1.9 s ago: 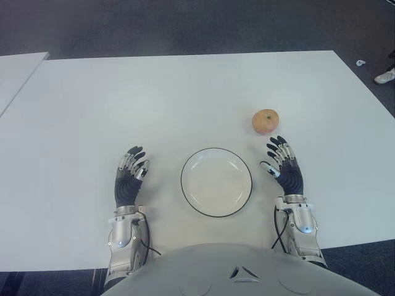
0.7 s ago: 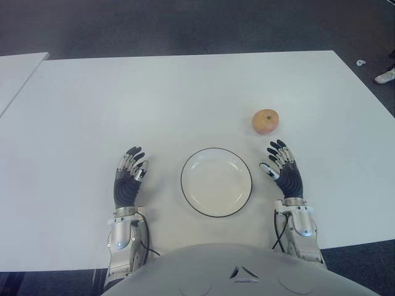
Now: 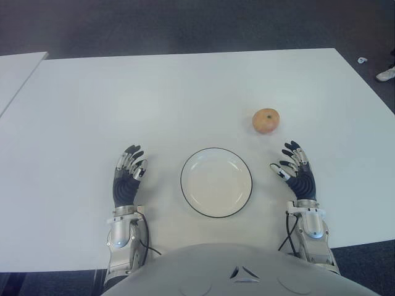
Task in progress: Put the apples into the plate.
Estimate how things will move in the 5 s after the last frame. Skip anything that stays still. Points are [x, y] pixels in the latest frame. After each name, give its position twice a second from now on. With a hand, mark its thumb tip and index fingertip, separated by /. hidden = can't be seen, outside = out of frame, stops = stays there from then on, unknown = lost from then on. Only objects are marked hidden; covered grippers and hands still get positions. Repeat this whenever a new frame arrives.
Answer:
left robot hand: [146, 160]/[135, 146] [144, 159]/[133, 146] [145, 159]/[134, 145] [145, 159]/[134, 145] [145, 159]/[135, 146] [145, 160]/[136, 147] [144, 161]/[135, 148] [142, 162]/[133, 149] [140, 164]/[131, 149] [138, 165]/[129, 150] [137, 167]/[129, 154]
right robot hand: [270, 165]/[292, 141] [272, 162]/[295, 129] [267, 156]/[288, 116] [260, 147]/[277, 107] [253, 138]/[265, 101] [249, 131]/[258, 97] [250, 129]/[259, 97] [249, 129]/[258, 101] [248, 129]/[258, 103] [248, 127]/[259, 103] [248, 128]/[259, 106]

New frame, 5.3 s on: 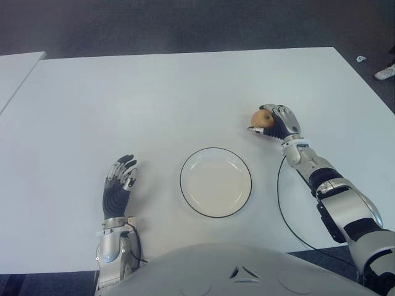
red-yellow apple: [264, 121] [264, 126] [264, 125] [264, 124] [265, 123] [266, 120] [263, 115] [259, 114] [250, 119] [232, 134] [219, 145]
left robot hand: [136, 169]/[128, 155] [137, 170]/[129, 157] [138, 172]/[131, 158] [140, 172]/[132, 158] [141, 170]/[134, 156] [143, 169]/[136, 155] [143, 167]/[136, 153] [143, 166]/[136, 152] [144, 165]/[137, 150] stops
right robot hand: [248, 129]/[259, 108] [246, 134]/[259, 113] [246, 133]/[259, 113] [246, 131]/[259, 112] [247, 131]/[259, 111] [248, 128]/[260, 107] [246, 125]/[257, 103] [242, 127]/[252, 101] [234, 133]/[241, 106] [219, 152]/[222, 122] [208, 166]/[207, 133]

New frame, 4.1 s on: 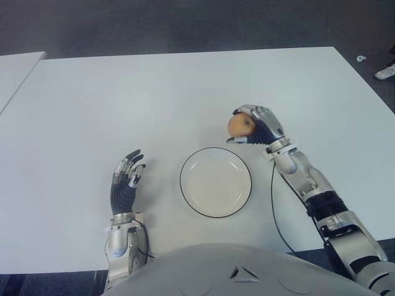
red-yellow apple: [242, 126] [229, 137] [216, 148] [206, 159] [208, 166] [211, 167] [214, 166] [207, 167] [201, 168] stops
right robot hand: [226, 141]/[233, 113] [216, 156]/[218, 124] [205, 170]/[203, 135] [197, 184]/[192, 146] [200, 191]/[195, 152] [202, 193]/[198, 153] [204, 192]/[197, 145] [206, 193]/[196, 138] [208, 195]/[197, 139] [209, 192]/[197, 138] [216, 175]/[210, 125]

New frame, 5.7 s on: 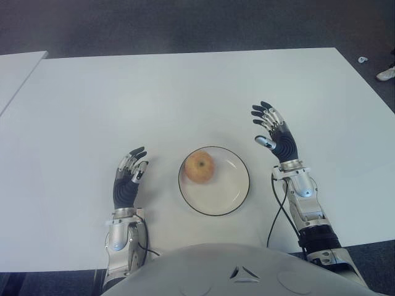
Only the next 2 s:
right robot hand: [255, 139]/[261, 102] [270, 149]/[273, 127] [282, 151]/[286, 132] [286, 155]/[293, 136] [286, 153]/[294, 135]

